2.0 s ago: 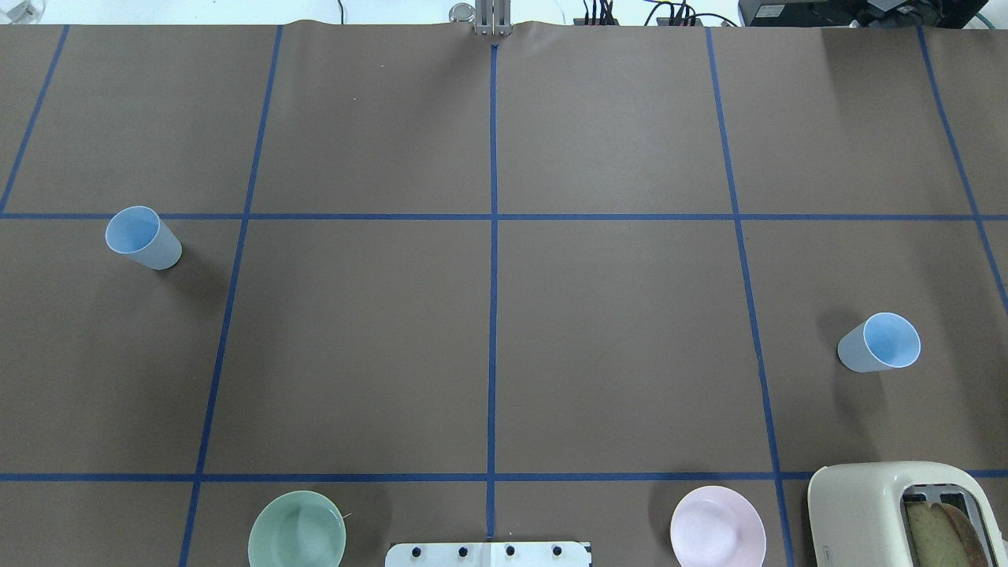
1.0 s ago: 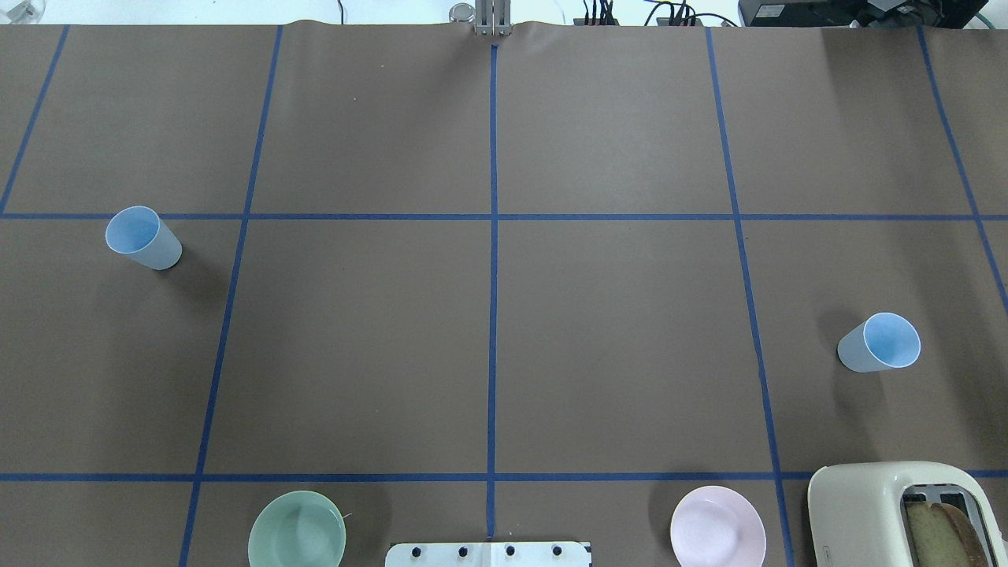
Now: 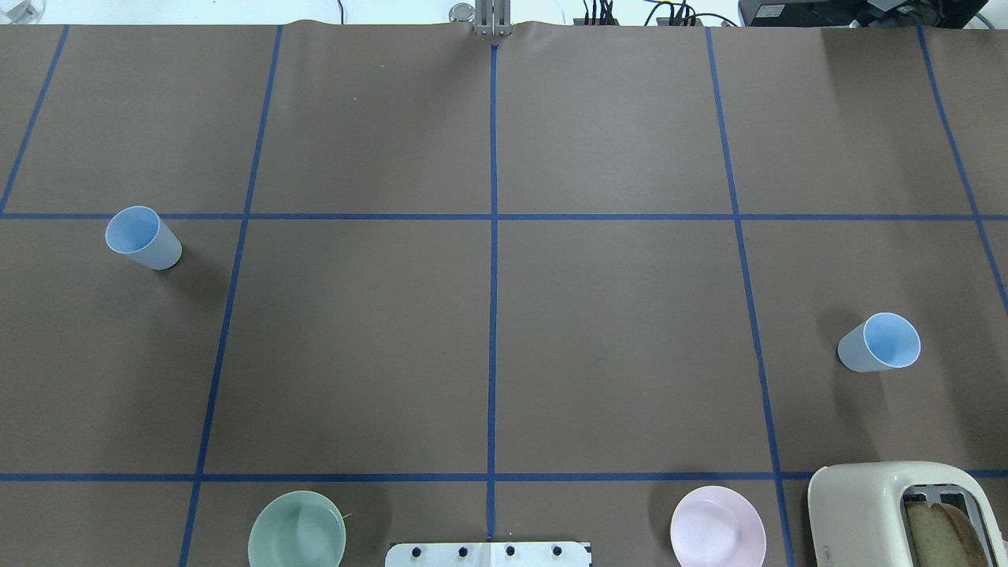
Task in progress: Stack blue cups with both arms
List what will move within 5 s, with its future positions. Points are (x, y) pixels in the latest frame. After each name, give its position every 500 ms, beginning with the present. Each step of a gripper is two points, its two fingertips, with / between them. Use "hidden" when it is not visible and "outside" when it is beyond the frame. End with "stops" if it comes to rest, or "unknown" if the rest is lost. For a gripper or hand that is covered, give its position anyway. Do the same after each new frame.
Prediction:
light blue cup: (143, 238) (143, 238) (143, 238) (143, 238) (143, 238) (143, 238) (143, 238) (148, 242) (157, 243) (173, 230) (196, 209)
robot's left gripper: outside outside/(44, 214) (26, 210)/(77, 221) (51, 214)/(102, 223) (75, 207)/(124, 214) (87, 210)/(131, 216) (96, 219)/(135, 225) (112, 237)/(141, 242) (134, 245)/(136, 245) (149, 233)/(151, 234) (175, 212)/(176, 212)
robot's right gripper: outside outside (972, 299)/outside (946, 304)/(989, 283) (936, 306)/(977, 282) (914, 322)/(954, 295) (908, 327)/(948, 299) (900, 335)/(939, 306) (891, 344)/(930, 315) (886, 354)/(922, 325) (886, 361)/(918, 334)

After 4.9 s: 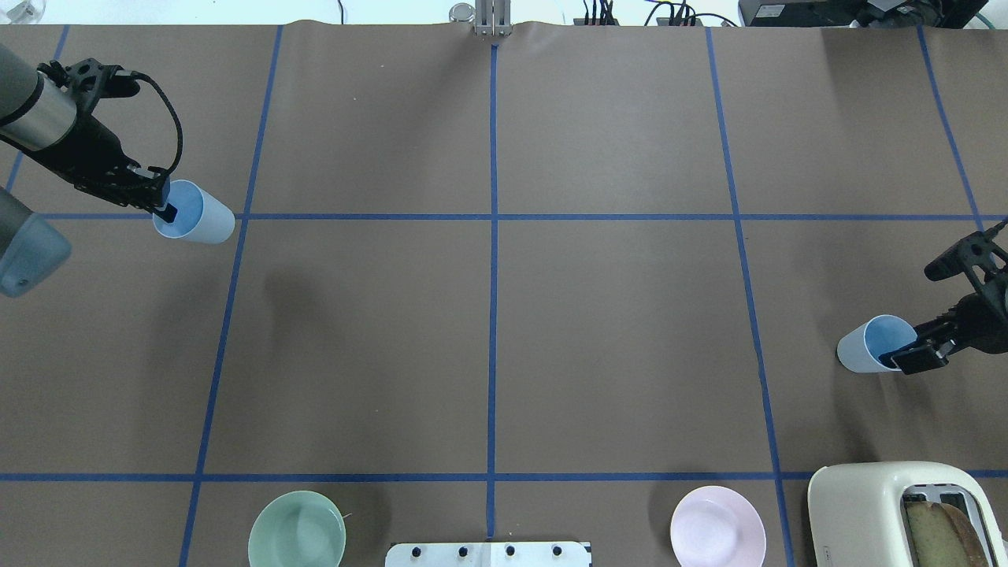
light blue cup: (192, 213) (204, 202) (209, 197) (238, 200) (280, 208) (331, 206) (387, 206) (432, 230) (469, 248) (478, 258) (487, 268)
light blue cup: (877, 343) (877, 343) (879, 339) (881, 328) (867, 293) (835, 245) (797, 205) (764, 177) (727, 169) (709, 169) (691, 169)
robot's left gripper: (170, 216)/(172, 216) (181, 206)/(183, 206) (186, 202)/(188, 202) (202, 204)/(204, 204) (256, 213)/(258, 213) (307, 213)/(309, 212) (362, 213)/(364, 213) (406, 235)/(408, 235) (448, 257)/(450, 257) (461, 271)/(463, 270) (461, 272)/(468, 271)
robot's right gripper: (885, 362)/(917, 334) (893, 354)/(919, 334) (895, 330)/(900, 326) (902, 321)/(903, 320) (887, 285)/(889, 284) (857, 238)/(859, 237) (819, 197)/(820, 196) (783, 166)/(785, 165) (738, 160)/(741, 159) (714, 161)/(716, 160) (712, 161)/(715, 160)

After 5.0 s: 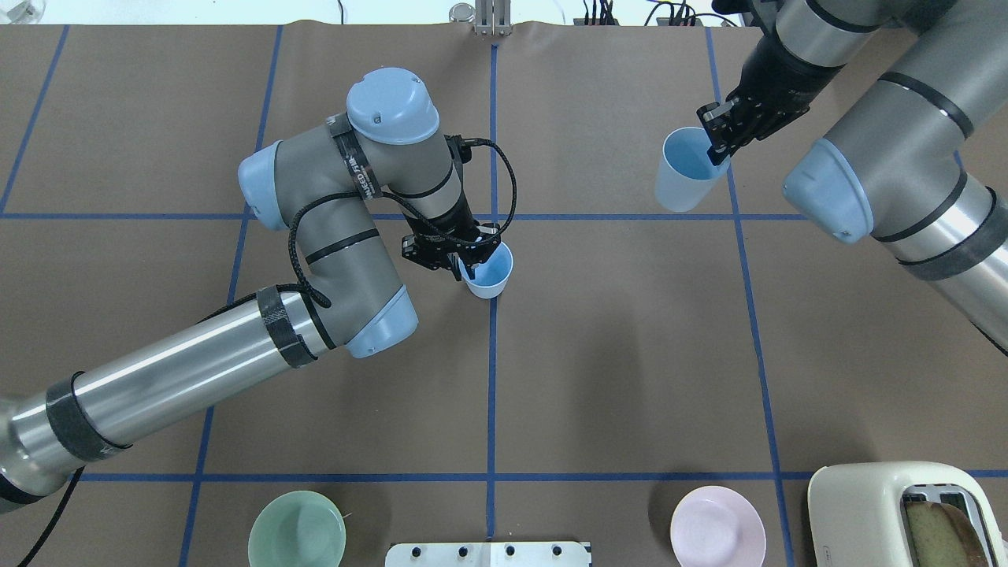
light blue cup: (691, 169) (667, 174) (610, 184) (542, 202) (510, 224) (487, 246) (485, 252) (486, 257) (487, 258) (488, 250) (490, 243)
robot's left gripper: (461, 272)/(468, 271) (440, 248)/(486, 242) (372, 211)/(425, 202) (264, 178)/(314, 175) (183, 159)/(231, 164) (168, 161)/(215, 167) (165, 163)/(212, 169) (162, 172)/(208, 177) stops
robot's right gripper: (712, 161)/(715, 160) (689, 165)/(692, 165) (636, 178)/(639, 177) (568, 195)/(570, 195) (527, 220)/(529, 220) (514, 235)/(517, 234) (512, 241)/(514, 240) (514, 249)/(516, 248) (511, 252)/(513, 252) (510, 244)/(512, 244) (514, 234)/(516, 233)

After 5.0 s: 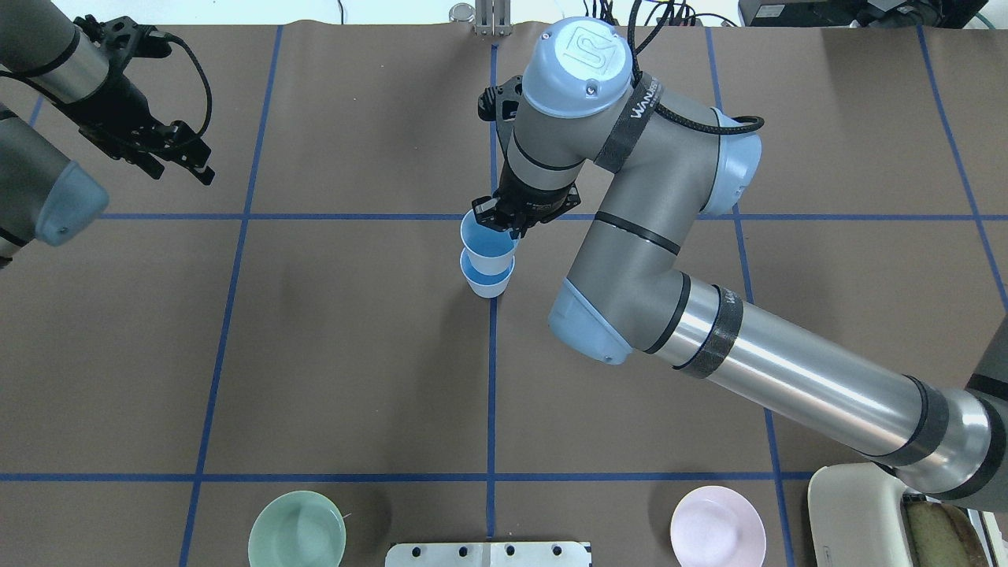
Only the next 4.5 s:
robot's left gripper: (162, 173)/(209, 179) (162, 173)/(209, 179) (162, 173)/(209, 179) (162, 172)/(209, 178) (163, 168)/(210, 174) (132, 143)/(184, 151) (11, 130)/(65, 142) outside outside outside
robot's right gripper: (514, 234)/(516, 233) (510, 232)/(512, 231) (510, 233)/(513, 233) (504, 235)/(520, 232) (504, 219)/(566, 207) (612, 162)/(673, 153) (700, 131)/(761, 122) (782, 123)/(846, 118) (915, 66)/(986, 57) outside

